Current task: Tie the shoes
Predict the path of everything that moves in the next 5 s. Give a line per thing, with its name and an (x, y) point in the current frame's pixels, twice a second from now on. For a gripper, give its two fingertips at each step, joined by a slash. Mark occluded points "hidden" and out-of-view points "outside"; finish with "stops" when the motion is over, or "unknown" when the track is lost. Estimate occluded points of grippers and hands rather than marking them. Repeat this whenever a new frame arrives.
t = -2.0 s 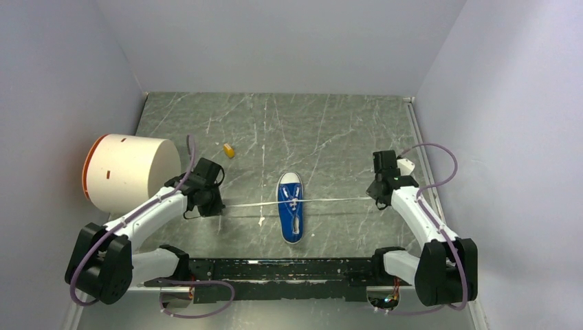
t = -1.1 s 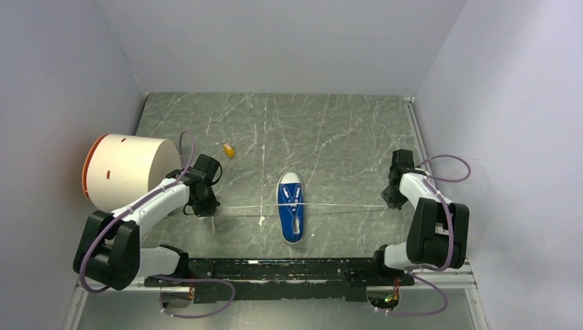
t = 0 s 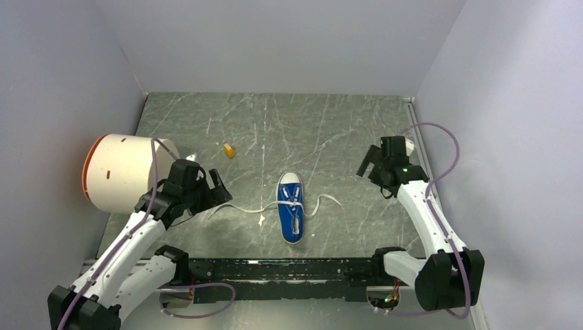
robot's left gripper: (209, 205)/(230, 196) (252, 188)/(265, 198) (262, 205)/(267, 214) (267, 212)/(268, 214) (267, 213)/(267, 213) (270, 205)/(270, 206) (276, 201)/(276, 201) (282, 195)/(282, 195) (286, 196)/(286, 196) (289, 197)/(289, 197) (291, 195)/(291, 195)
robot's right gripper: (362, 173)/(386, 185) (316, 184)/(336, 167) (318, 209)/(324, 185) (314, 223)/(314, 200) (307, 221)/(307, 211) (310, 206)/(310, 206) (307, 201)/(307, 200) (302, 208)/(302, 208) (307, 213)/(320, 214) (323, 207)/(337, 214) (321, 207)/(329, 213)

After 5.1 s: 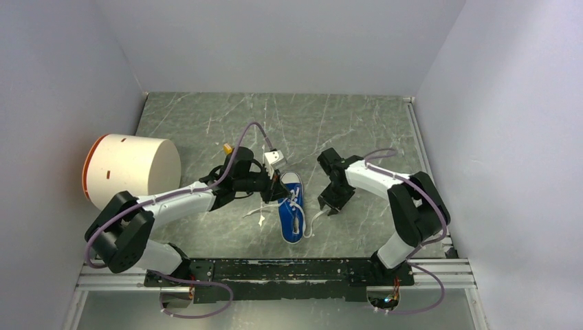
white shoelace: (291, 207) (291, 205) (285, 194) (281, 197) (277, 202) (277, 203) (278, 203) (278, 203) (278, 203) (278, 202) (284, 202)
robot's right gripper: (323, 209)/(329, 214) (322, 195)/(322, 195) (274, 152)/(274, 152) (242, 194)/(242, 194) (249, 192)/(257, 196) (305, 173)/(327, 172) (282, 218)/(293, 191) (263, 228)/(259, 207) (257, 219)/(251, 204) (263, 221)/(263, 221) (285, 207)/(285, 207)

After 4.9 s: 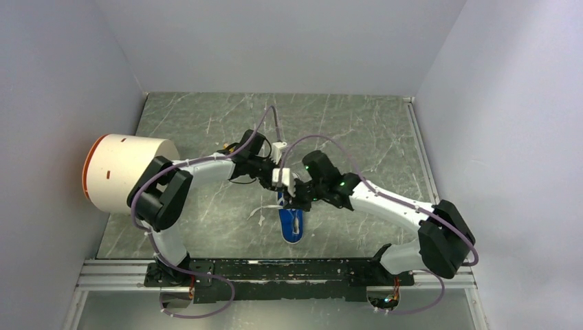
robot's left gripper: (287, 191)/(287, 191) (285, 189)/(285, 189) (285, 189)/(285, 189) (283, 189)/(283, 189) (283, 191)/(283, 191) (283, 192)/(283, 192) (280, 193)/(280, 193) (277, 212)/(277, 212) (274, 219)/(275, 219) (266, 196)/(276, 204) (287, 188)/(293, 197)
robot's right gripper: (283, 207)/(283, 207) (297, 211)/(297, 211) (318, 217)/(318, 217) (306, 203)/(318, 199) (301, 213)/(306, 208) (298, 211)/(301, 209) stops

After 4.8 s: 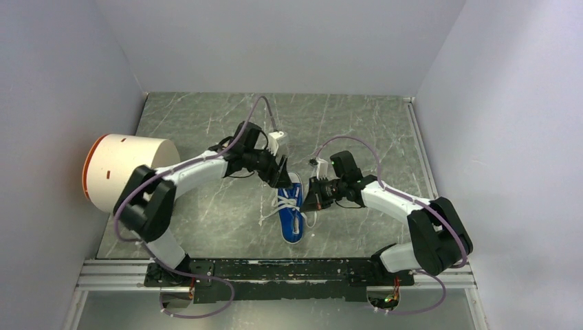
robot's left gripper: (284, 178)/(293, 187) (287, 196)/(290, 203) (287, 203)/(289, 208) (289, 202)/(291, 207) (289, 205)/(290, 208) (290, 206)/(290, 206) (289, 205)/(289, 205) (289, 204)/(289, 204) (290, 203)/(290, 203) (292, 201)/(292, 201) (295, 202)/(295, 202)
robot's right gripper: (300, 210)/(300, 210) (298, 206)/(298, 206) (298, 206)/(298, 206) (301, 208)/(301, 208) (300, 208)/(300, 208) (297, 201)/(302, 199) (292, 198)/(296, 197) (292, 198)/(293, 198) stops

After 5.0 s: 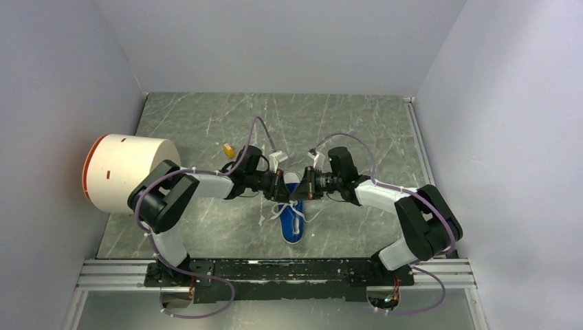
robot's left gripper: (295, 202)/(295, 202) (297, 201)/(297, 201) (298, 203)/(298, 203) (299, 202)/(299, 202) (299, 203)/(299, 203) (299, 203)/(299, 203) (299, 203)/(299, 203) (298, 204)/(298, 204) (286, 203)/(288, 205) (283, 203)/(283, 204) (276, 211)/(276, 211)
robot's right gripper: (289, 198)/(289, 198) (283, 197)/(283, 197) (300, 184)/(308, 177) (307, 202)/(308, 197) (301, 207)/(302, 201) (299, 209)/(299, 203) (298, 206)/(299, 201) (298, 203)/(298, 203) (300, 201)/(300, 201) (303, 201)/(303, 201) (307, 204)/(307, 204)

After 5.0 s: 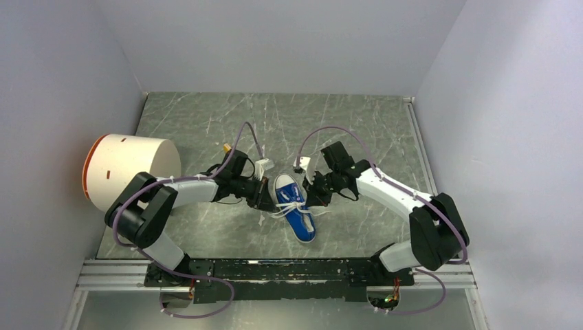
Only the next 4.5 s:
robot's left gripper: (277, 210)/(277, 210) (273, 215)/(273, 215) (265, 224)/(265, 224) (269, 219)/(269, 219) (270, 219)/(270, 219) (268, 220)/(268, 220) (266, 220)/(266, 220) (265, 219)/(265, 219) (247, 202)/(262, 206) (239, 163)/(257, 167)
robot's right gripper: (306, 204)/(306, 204) (308, 195)/(308, 195) (316, 194)/(316, 194) (289, 196)/(301, 192) (286, 204)/(293, 202) (297, 194)/(297, 194) (310, 200)/(310, 200) (313, 200)/(313, 200) (321, 178)/(339, 182) (347, 149)/(373, 148)

